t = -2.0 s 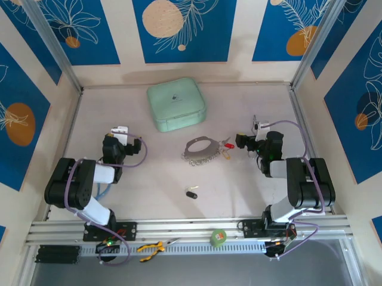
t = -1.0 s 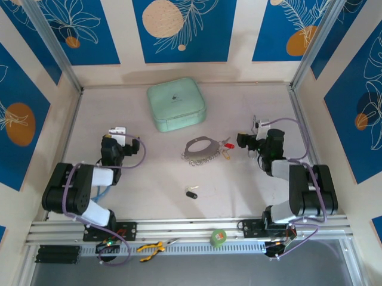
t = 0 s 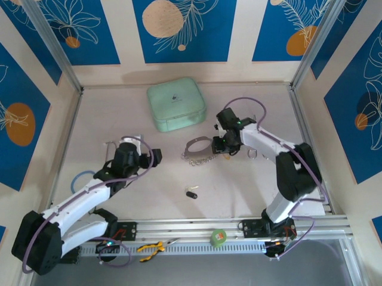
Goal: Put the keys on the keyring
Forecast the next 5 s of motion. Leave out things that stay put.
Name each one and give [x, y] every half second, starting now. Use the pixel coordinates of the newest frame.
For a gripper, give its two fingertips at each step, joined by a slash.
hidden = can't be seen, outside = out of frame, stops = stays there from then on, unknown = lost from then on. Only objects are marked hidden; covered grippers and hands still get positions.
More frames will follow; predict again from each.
metal keyring holder with rings: [204, 150] [204, 150] [204, 150] [204, 150] [202, 147] [194, 149] [186, 160] [186, 165] stops
robot's left gripper: [140, 152]/[158, 151] [143, 158]/[160, 157] [142, 160]/[159, 158] [141, 159]/[158, 157] [141, 158]/[158, 157] [150, 134]/[164, 142] [177, 139]/[181, 147] [183, 151]/[184, 155] [184, 154]/[185, 159] [184, 158]/[184, 159] [184, 160]/[184, 160]
robot's right gripper: [217, 151]/[223, 150] [215, 148]/[220, 146] [218, 148]/[221, 147] [219, 150]/[221, 149] [218, 147]/[218, 147] [203, 134]/[203, 134] [191, 149]/[191, 149] [188, 154]/[188, 154] [186, 155]/[186, 155] [185, 158]/[185, 158] [193, 157]/[193, 154]

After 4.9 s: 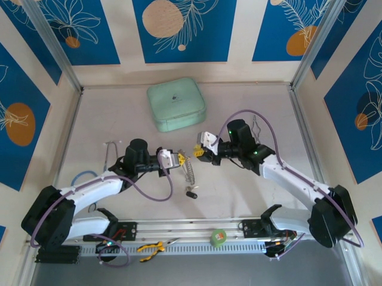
metal keyring holder with rings: [187, 167] [188, 170] [188, 171] [186, 168] [184, 166] [182, 159] [180, 158] [174, 157] [169, 155] stops
robot's left gripper: [184, 160]/[184, 160] [184, 161]/[184, 162] [184, 161]/[184, 162] [184, 161]/[184, 161] [184, 157]/[184, 158] [181, 149]/[181, 150] [177, 147]/[177, 147] [167, 146]/[167, 146] stops
robot's right gripper: [193, 154]/[194, 150] [190, 162]/[190, 159] [189, 161]/[189, 160] [187, 161]/[187, 161] [197, 158]/[199, 153] [208, 170]/[211, 170] [194, 193]/[199, 192] [184, 192]/[191, 190] [183, 191]/[189, 189] [185, 192]/[189, 191] [188, 191]/[188, 191]

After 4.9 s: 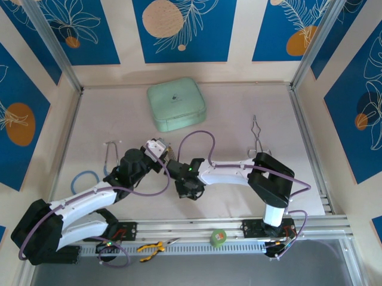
metal keyring holder with rings: [169, 155] [170, 156] [176, 162] [175, 165] stops
key with black tag: [192, 194] [193, 194] [203, 179] [213, 174] [211, 175] [206, 176] [203, 176] [202, 175] [202, 175] [200, 175] [199, 172]
robot's left gripper: [166, 147]/[166, 147] [166, 147]/[167, 147] [174, 153]/[174, 153] [173, 156]/[173, 156] [168, 156]/[168, 156] stops
robot's right gripper: [187, 191]/[189, 191] [190, 188]/[190, 188] [205, 174]/[205, 174] [215, 168]/[215, 168] [216, 178]/[216, 178] [203, 175]/[203, 175] [200, 174]/[200, 174] [198, 174]/[200, 173] [199, 173]/[199, 173] [198, 173]/[198, 173] [200, 164]/[200, 164]

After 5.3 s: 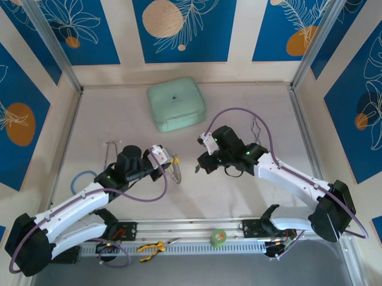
key with black tag: [198, 168] [215, 185] [209, 182] [205, 177] [205, 177] [206, 178] [206, 178] [207, 178] [207, 178] [207, 178] [203, 175]
robot's right gripper: [200, 161]/[200, 161] [214, 179]/[214, 179] [206, 173]/[206, 173] [202, 170]/[204, 169] [203, 171]/[205, 170] stops

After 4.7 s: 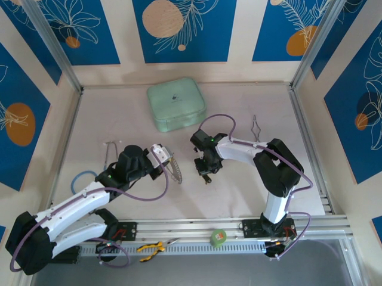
metal keyring holder with rings: [174, 166] [175, 169] [177, 172] [179, 178] [179, 177] [179, 177] [178, 177] [178, 175] [178, 177] [177, 176] [181, 178]
key with black tag: [207, 178] [200, 173] [193, 170] [186, 172] [182, 173] [181, 172] [181, 171] [180, 169] [181, 165] [187, 166] [186, 169]
robot's left gripper: [169, 156]/[170, 157] [169, 156]/[170, 156] [174, 164]/[174, 165] [177, 169]/[177, 169] [177, 168]/[177, 169] [177, 168]/[177, 169] [177, 168]/[177, 168] stops
robot's right gripper: [204, 173]/[205, 172] [201, 166]/[201, 166] [195, 166]/[195, 166] [186, 168]/[186, 168] [182, 168]/[182, 168] [181, 167]/[181, 167] [181, 165]/[181, 165] [181, 164]/[181, 164] [182, 161]/[182, 161] stops

